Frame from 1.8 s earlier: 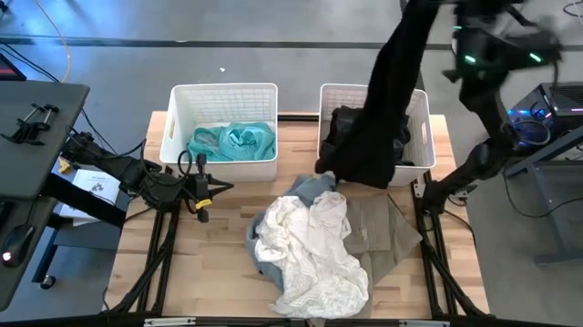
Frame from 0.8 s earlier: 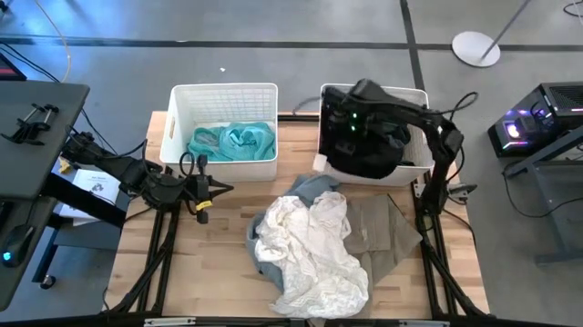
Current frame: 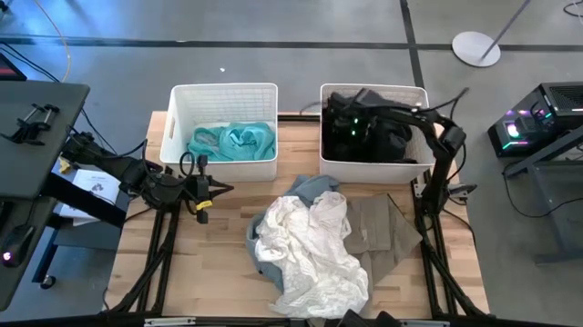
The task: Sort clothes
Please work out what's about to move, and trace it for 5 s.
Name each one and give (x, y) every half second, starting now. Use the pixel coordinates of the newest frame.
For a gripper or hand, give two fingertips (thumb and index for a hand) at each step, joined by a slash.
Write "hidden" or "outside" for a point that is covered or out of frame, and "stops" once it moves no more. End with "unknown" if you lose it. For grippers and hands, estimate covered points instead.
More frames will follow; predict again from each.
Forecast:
robot's left gripper: (234, 188)/(234, 188) (233, 188)/(233, 188) (234, 188)/(234, 188) (235, 187)/(235, 187) (234, 187)/(234, 187) (234, 187)/(234, 187) (234, 187)/(234, 187) (243, 194)/(243, 194) (257, 204)/(257, 204) (284, 223)/(284, 224) (306, 226)/(303, 242)
robot's right gripper: (353, 152)/(356, 149) (347, 119)/(352, 112) (345, 153)/(349, 148) (348, 148)/(353, 145) (338, 102)/(344, 97) (350, 133)/(352, 131) (351, 90)/(353, 88) (347, 206)/(347, 206) (363, 279)/(363, 279) (325, 237)/(325, 233) (328, 233)/(329, 221)

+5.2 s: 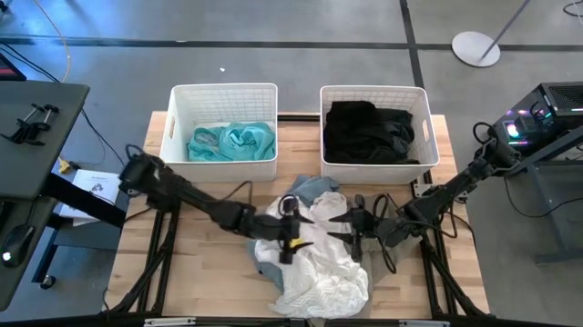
large white garment: (311, 261) (311, 261) (307, 253) (264, 194) (200, 127) (172, 103) (174, 99) (198, 114) (222, 132) (236, 142) (236, 139)
khaki garment: (353, 254) (353, 254) (345, 254) (342, 255) stops
robot's left gripper: (315, 224)/(314, 243) (307, 232)/(304, 247) (303, 223)/(303, 224) (270, 171)/(270, 171) (150, 93)/(150, 93) (103, 31)/(103, 31) (131, 54)/(132, 54) (202, 81)/(202, 82) (236, 121)/(236, 121) (242, 133)/(243, 135) (231, 115)/(240, 123)
robot's right gripper: (328, 233)/(329, 221) (328, 232)/(329, 220) (328, 231)/(329, 220) (328, 231)/(329, 220) (328, 231)/(330, 219) (328, 228)/(330, 216) (328, 228)/(330, 216) (325, 221)/(327, 210) (323, 219)/(324, 208) (323, 220)/(325, 209) (322, 224)/(324, 214)

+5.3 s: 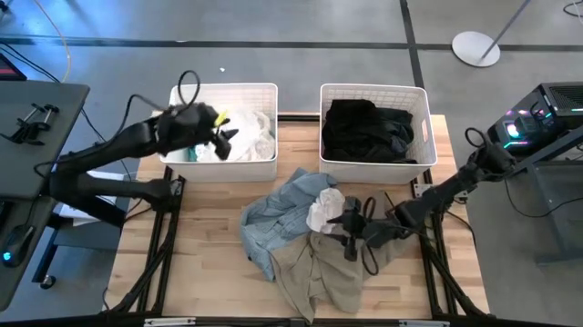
small white cloth: (326, 210) (326, 210) (321, 208) (312, 209) (311, 210) (312, 210) (311, 211) (312, 214) (316, 215) (297, 205) (223, 102)
robot's left gripper: (231, 120)/(238, 130) (254, 159)/(258, 169) (269, 193)/(271, 203) (279, 209)/(281, 217) (300, 228)/(301, 237) (310, 214)/(311, 234) (313, 208)/(313, 228) (321, 213)/(319, 230) (322, 221)/(322, 223) (299, 206)/(300, 208) (228, 103)/(230, 104)
robot's right gripper: (325, 234)/(327, 223) (327, 222)/(330, 211) (319, 214)/(322, 206) (317, 206)/(318, 204) (317, 215)/(317, 213) (317, 216)/(317, 214) (317, 216)/(318, 214) (316, 224)/(317, 222) (320, 233)/(320, 223) (332, 219)/(335, 205) (332, 238)/(334, 224)

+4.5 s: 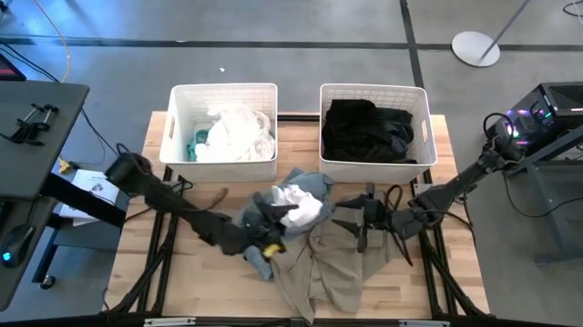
small white cloth: (297, 205) (223, 102) (230, 109) (243, 134) stops
khaki garment: (337, 255) (337, 255) (337, 255) (337, 255) (337, 255) (337, 255) (335, 256) (325, 261) (320, 259) (317, 237) (318, 211)
human hand: outside outside outside outside outside outside outside outside outside (564, 209)/(565, 219) (550, 203)/(551, 214)
robot's left gripper: (299, 206)/(300, 208) (228, 103)/(230, 104) (240, 107)/(241, 109) (239, 135)/(242, 137) (234, 121)/(244, 130) (237, 127)/(245, 141) (250, 160)/(255, 176) (254, 168)/(259, 184) (257, 173)/(261, 190) (268, 170)/(275, 187) (282, 178)/(285, 197)
robot's right gripper: (332, 219)/(335, 205) (332, 238)/(334, 224) (332, 240)/(333, 226) (332, 241)/(333, 226) (343, 253)/(343, 239) (359, 246)/(362, 234) (343, 237)/(348, 219) (328, 250)/(330, 236) (331, 237)/(331, 236) (341, 207)/(341, 206) (332, 205)/(332, 205)

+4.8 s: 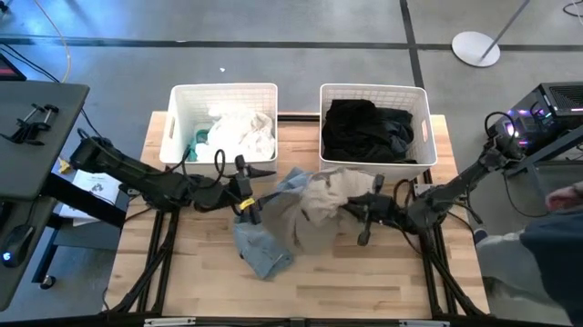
khaki garment: (319, 208) (316, 216) (314, 224) (312, 233) (295, 205) (251, 132) (235, 121) (239, 138) stops
human hand: (548, 196)/(549, 206) (552, 214)/(553, 225) (556, 231)/(557, 243) (545, 245)/(547, 259) (530, 236)/(534, 250) (540, 221)/(544, 232) (556, 218)/(560, 228) (569, 204)/(570, 214) outside outside outside
robot's left gripper: (277, 173)/(282, 191) (293, 199)/(292, 217) (321, 199)/(319, 223) (329, 209)/(328, 218) (312, 191)/(312, 193) (215, 78)/(218, 80) (235, 110)/(236, 111) (242, 139)/(243, 140) (233, 115)/(242, 123) (244, 115)/(251, 123) (247, 129)/(251, 132)
robot's right gripper: (338, 200)/(338, 199) (326, 203)/(326, 202) (322, 209)/(322, 209) (320, 214)/(320, 213) (338, 223)/(334, 205) (334, 232)/(334, 213) (330, 241)/(330, 224) stops

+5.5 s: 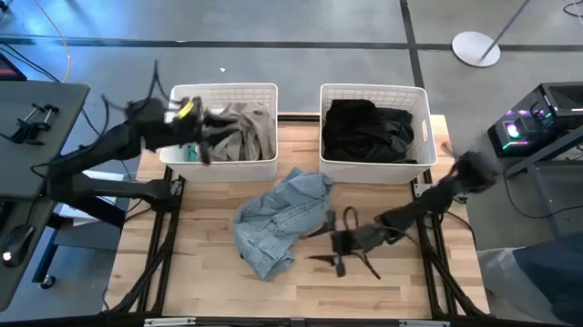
light blue denim garment: (280, 221) (280, 221) (279, 217) (286, 233) (290, 237) (297, 234) (302, 228) (300, 227) (300, 229) (302, 232) (304, 235)
robot's left gripper: (238, 120)/(239, 127) (242, 168)/(243, 174) (247, 197)/(248, 204) (242, 209)/(242, 216) (233, 223)/(233, 231) (270, 245)/(267, 255) (254, 203)/(257, 210) (285, 228)/(285, 240) (301, 216)/(299, 237) (310, 236)/(304, 256) (306, 238)/(306, 239)
robot's right gripper: (309, 256)/(306, 238) (279, 244)/(274, 226) (276, 245)/(271, 229) (281, 254)/(280, 253) (292, 236)/(291, 234) (311, 238)/(311, 236) (320, 227)/(320, 225) (314, 233)/(315, 231) (315, 241)/(315, 239) (311, 243)/(310, 241) (313, 245)/(312, 236)

